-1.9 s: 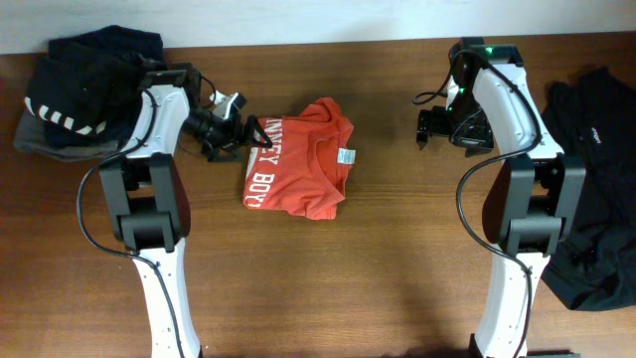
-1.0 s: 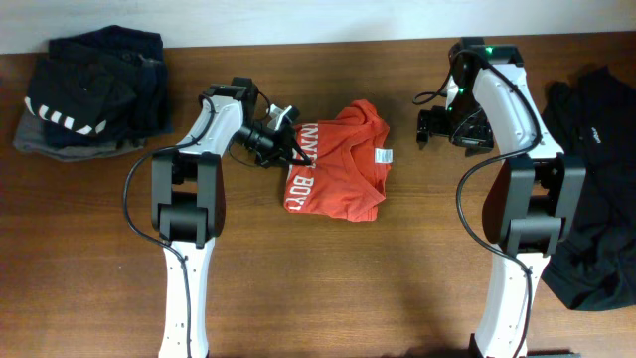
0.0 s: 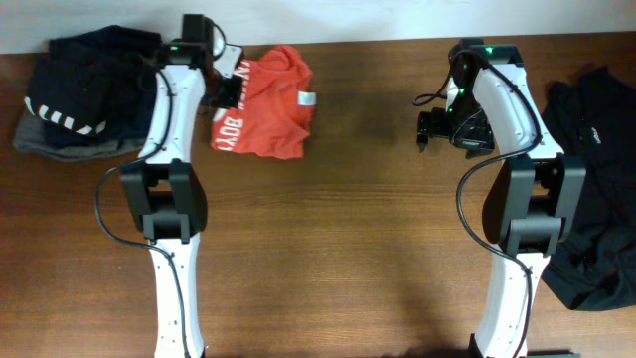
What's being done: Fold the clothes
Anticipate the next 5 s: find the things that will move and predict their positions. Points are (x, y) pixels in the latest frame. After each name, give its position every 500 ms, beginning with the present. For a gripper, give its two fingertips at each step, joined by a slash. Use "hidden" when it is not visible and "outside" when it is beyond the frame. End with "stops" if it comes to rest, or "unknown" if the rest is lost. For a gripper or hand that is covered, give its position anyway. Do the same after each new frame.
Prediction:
red T-shirt with white lettering: (265, 105) (227, 88) (189, 71) (171, 59) (149, 60) (137, 58) (109, 57) (95, 64) (84, 70) stops
robot's left gripper: (230, 100)/(232, 100) (181, 85)/(183, 85) (158, 53)/(161, 53) (144, 44)/(147, 45) (112, 51)/(115, 51) (104, 48)/(107, 49) (74, 40)/(77, 40) (43, 55)/(55, 55) (6, 77)/(50, 70) outside (29, 32)/(31, 32)
robot's right gripper: (422, 150)/(465, 157) (422, 154)/(466, 160) (422, 154)/(466, 160) (422, 154)/(466, 160) (422, 155)/(467, 161) (423, 157)/(467, 163) (423, 158)/(467, 164) (419, 160)/(463, 168) (418, 163)/(463, 171) (417, 159)/(461, 167) (405, 162)/(449, 167)

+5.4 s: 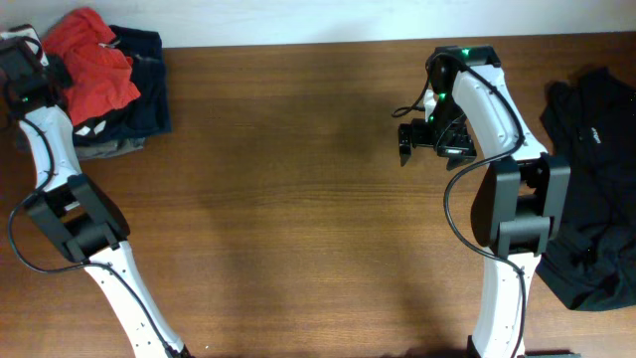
robot's left gripper: (42, 69)/(45, 68) outside (96, 53)/(120, 49) outside outside (77, 3)/(140, 1) (81, 13)/(143, 11) stops
robot's right gripper: (402, 164)/(446, 168) (402, 163)/(446, 168) (402, 164)/(446, 169) (402, 157)/(447, 162) (425, 137)/(479, 139) (470, 202)/(540, 198) (495, 247)/(568, 245) (496, 247)/(569, 244) (504, 228)/(577, 232) (496, 228)/(558, 238) (471, 208)/(527, 212)

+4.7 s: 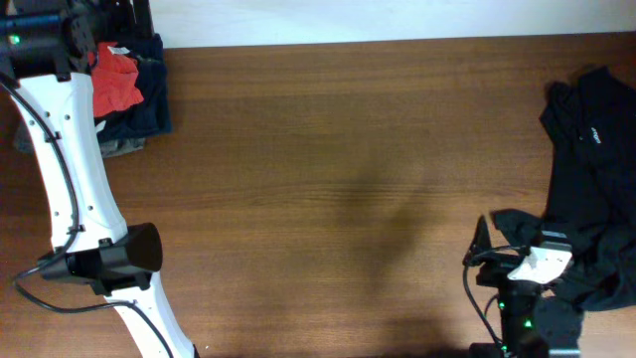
robot's left gripper: (81, 13)/(143, 11) (81, 13)/(143, 11) (81, 13)/(143, 11) (81, 13)/(143, 11) (81, 13)/(143, 11) (81, 13)/(143, 11) (126, 53)/(182, 53) (191, 135)/(240, 142) (187, 183)/(238, 193) (175, 208)/(230, 217) (170, 218)/(224, 223)
robot's right gripper: (482, 218)/(540, 225) (470, 205)/(526, 208) (467, 204)/(523, 206) (457, 214)/(510, 216) stops

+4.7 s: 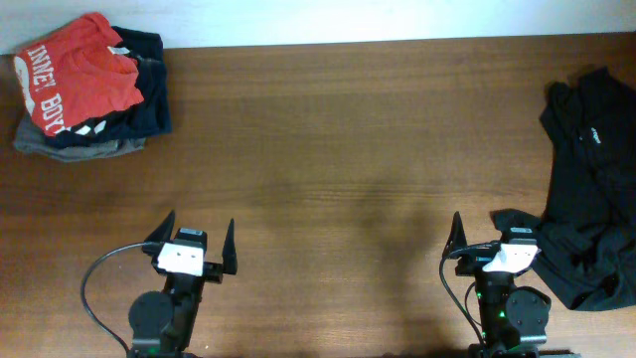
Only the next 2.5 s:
robot's left gripper: (172, 213)/(227, 220) (170, 224)/(224, 229) stops

